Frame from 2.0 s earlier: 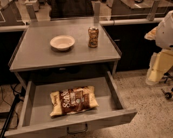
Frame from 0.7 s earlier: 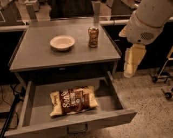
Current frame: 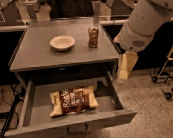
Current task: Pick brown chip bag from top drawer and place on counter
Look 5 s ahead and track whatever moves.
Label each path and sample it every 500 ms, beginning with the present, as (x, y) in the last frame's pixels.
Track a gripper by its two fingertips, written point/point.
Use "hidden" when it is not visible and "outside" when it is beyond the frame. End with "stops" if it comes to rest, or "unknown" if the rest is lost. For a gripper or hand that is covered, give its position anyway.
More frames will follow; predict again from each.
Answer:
robot gripper: (121, 81)/(115, 41) (114, 84)/(108, 45) (107, 87)/(102, 49) (99, 90)/(95, 53) (94, 93)/(89, 58) (90, 96)/(85, 62) (85, 97)/(81, 65) (80, 104)/(76, 73) (78, 107)/(75, 77) (78, 109)/(75, 80) (79, 115)/(75, 87)

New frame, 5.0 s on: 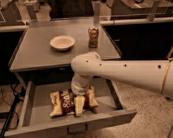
brown chip bag: (74, 101) (74, 102) (74, 103) (74, 103) (74, 103) (74, 103) (72, 100) (70, 94) (69, 91) (66, 84) (65, 81)
robot gripper: (79, 115)/(75, 87) (80, 114)/(77, 90) (78, 109)/(76, 95) (77, 107)/(76, 97) (77, 105)/(76, 99) (77, 102)/(76, 98) (75, 98)/(75, 94) (73, 92)/(73, 89) (72, 89)/(72, 86) (71, 83)/(70, 80) (69, 80)/(69, 76)

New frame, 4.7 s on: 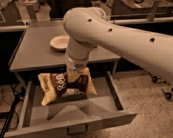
brown chip bag: (67, 84) (65, 80) (59, 71) (59, 72) (54, 71) (48, 68) (47, 61) (49, 54) (48, 52) (46, 50) (45, 47)
robot gripper: (71, 83)/(71, 80) (69, 78)/(68, 75) (63, 69)/(63, 66) (62, 70)/(62, 67) (58, 68)/(58, 65) (52, 65)/(52, 62) (51, 58)/(51, 55) (52, 52)/(52, 49) (51, 50)/(51, 47) (51, 48)/(51, 45) (50, 46)/(50, 43)

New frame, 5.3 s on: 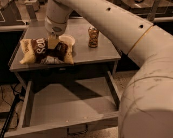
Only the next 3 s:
brown chip bag: (47, 51) (48, 53) (48, 52) (48, 50) (49, 49) (50, 47) (50, 47)
white paper bowl: (63, 42) (63, 41) (62, 39) (61, 39) (61, 39) stops
robot gripper: (51, 50)/(51, 47) (52, 52)/(52, 49) (52, 50)/(52, 47) (51, 48)/(51, 45) (52, 47)/(52, 44) (53, 46)/(53, 43) (53, 47)/(53, 41)

